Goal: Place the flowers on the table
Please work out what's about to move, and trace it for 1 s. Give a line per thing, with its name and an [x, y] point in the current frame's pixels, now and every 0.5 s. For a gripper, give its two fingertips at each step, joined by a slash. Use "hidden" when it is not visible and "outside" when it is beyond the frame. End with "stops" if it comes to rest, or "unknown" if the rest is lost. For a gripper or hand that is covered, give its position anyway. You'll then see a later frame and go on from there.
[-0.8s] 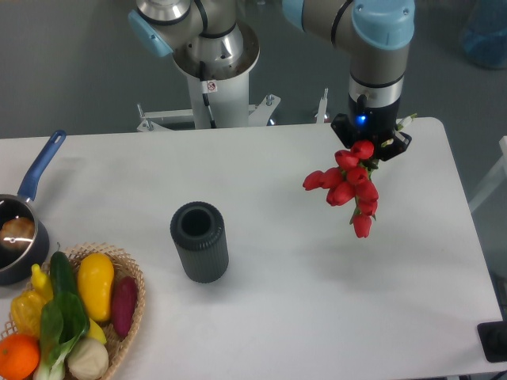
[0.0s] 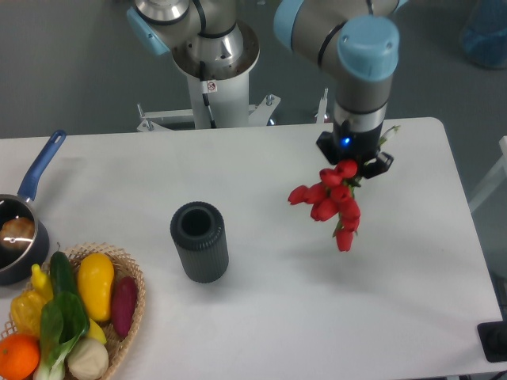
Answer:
red tulip bouquet: [337, 192] [319, 209] [307, 226]
black robot gripper: [349, 177]/[359, 180] [326, 190]/[341, 197] [311, 188]/[350, 204]

